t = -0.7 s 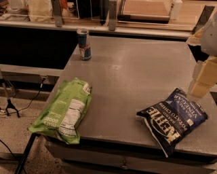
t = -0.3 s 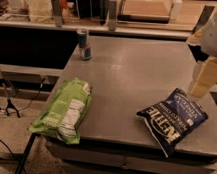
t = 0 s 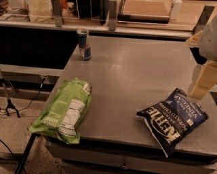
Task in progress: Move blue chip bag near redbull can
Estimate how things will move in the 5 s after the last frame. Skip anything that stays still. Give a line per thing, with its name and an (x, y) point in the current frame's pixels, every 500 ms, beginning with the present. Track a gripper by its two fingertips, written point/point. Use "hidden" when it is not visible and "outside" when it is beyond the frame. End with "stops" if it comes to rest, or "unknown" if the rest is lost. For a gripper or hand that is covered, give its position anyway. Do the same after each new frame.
blue chip bag: (173, 120) (173, 120) (173, 119) (172, 119) (172, 119) (169, 113) (170, 111) (171, 108) (169, 100) (163, 82) (158, 66)
robot gripper with yellow fingers: (185, 44)/(192, 101) (177, 57)/(191, 111) (173, 64)/(191, 115) (171, 70)/(192, 116) (169, 75)/(193, 117) (169, 85)/(183, 108) (172, 88)/(181, 104) (174, 87)/(180, 100) (174, 80)/(179, 92) (173, 63)/(176, 74) (170, 49)/(172, 60)

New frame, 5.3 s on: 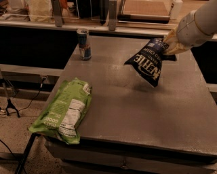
blue chip bag: (149, 60) (136, 52) (122, 46) (117, 48) (111, 50) (107, 51) (106, 53) (104, 54) (101, 54) stops
robot gripper with yellow fingers: (162, 43)/(164, 54) (149, 35)/(150, 46) (134, 30)/(136, 40) (128, 32)/(130, 42) (122, 33)/(124, 43) (117, 35)/(120, 45) (116, 37)/(118, 47) (114, 39)/(118, 51) (111, 38)/(119, 57) (113, 27)/(127, 63) (120, 25)/(132, 62)

